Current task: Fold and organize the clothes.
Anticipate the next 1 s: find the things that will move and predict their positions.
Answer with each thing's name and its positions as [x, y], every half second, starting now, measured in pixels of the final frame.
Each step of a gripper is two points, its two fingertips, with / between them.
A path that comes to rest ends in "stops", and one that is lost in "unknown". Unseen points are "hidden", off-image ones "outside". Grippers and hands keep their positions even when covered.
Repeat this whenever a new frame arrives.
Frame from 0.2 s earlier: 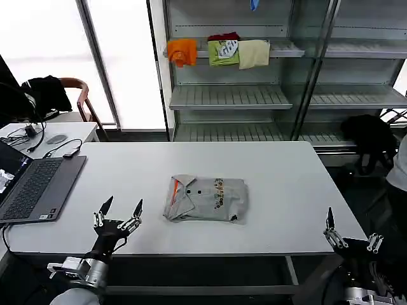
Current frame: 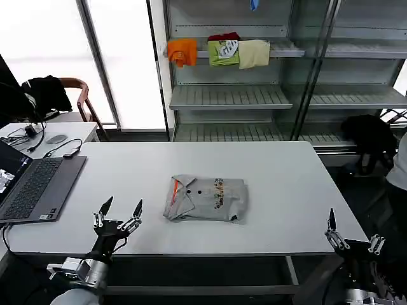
robot's left gripper: [116, 198]/[141, 200] [110, 199]/[134, 201] [100, 202]/[125, 203]

